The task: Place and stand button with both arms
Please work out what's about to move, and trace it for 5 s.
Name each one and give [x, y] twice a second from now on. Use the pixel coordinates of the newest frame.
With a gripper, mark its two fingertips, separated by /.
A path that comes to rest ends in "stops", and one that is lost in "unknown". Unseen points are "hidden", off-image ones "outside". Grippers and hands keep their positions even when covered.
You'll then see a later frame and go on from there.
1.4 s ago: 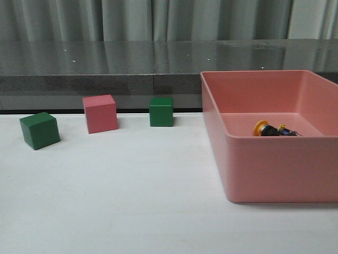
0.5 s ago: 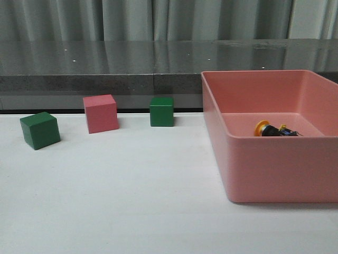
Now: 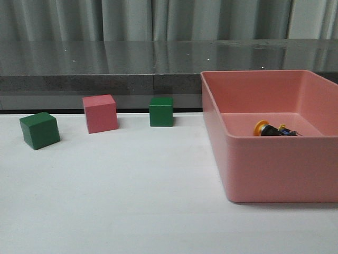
yellow-capped push button: [278, 132] [278, 132] [278, 132] [278, 132] [271, 115] [230, 100] [154, 126] [111, 150] [112, 160] [112, 164] [112, 164]
robot's right gripper: outside [333, 5]/outside [272, 77]/[299, 72] [268, 134]/[292, 125] [272, 146]/[285, 141] [233, 58]/[245, 54] [136, 119]/[139, 108] [121, 160]/[123, 148] [124, 170]/[126, 158] [120, 175]/[125, 155] [151, 49]/[159, 45]

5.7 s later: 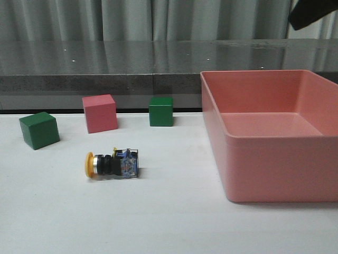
robot's left gripper: outside outside outside outside outside outside [71, 93]/[82, 105] [108, 128]/[112, 138] [109, 138]/[112, 152] [111, 161]/[111, 176] [113, 174]/[111, 181]
robot's right gripper: [299, 22]/[299, 22] outside outside stops

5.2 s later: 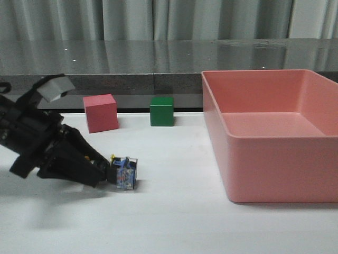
yellow-capped push button: [111, 171] [105, 142] [98, 125] [88, 150] stops
robot's left gripper: [108, 172]/[104, 181] [108, 85]/[101, 95] [97, 110]/[88, 122] [88, 136]/[77, 147] [95, 136]/[76, 156] [74, 97]/[59, 122] outside outside outside outside outside

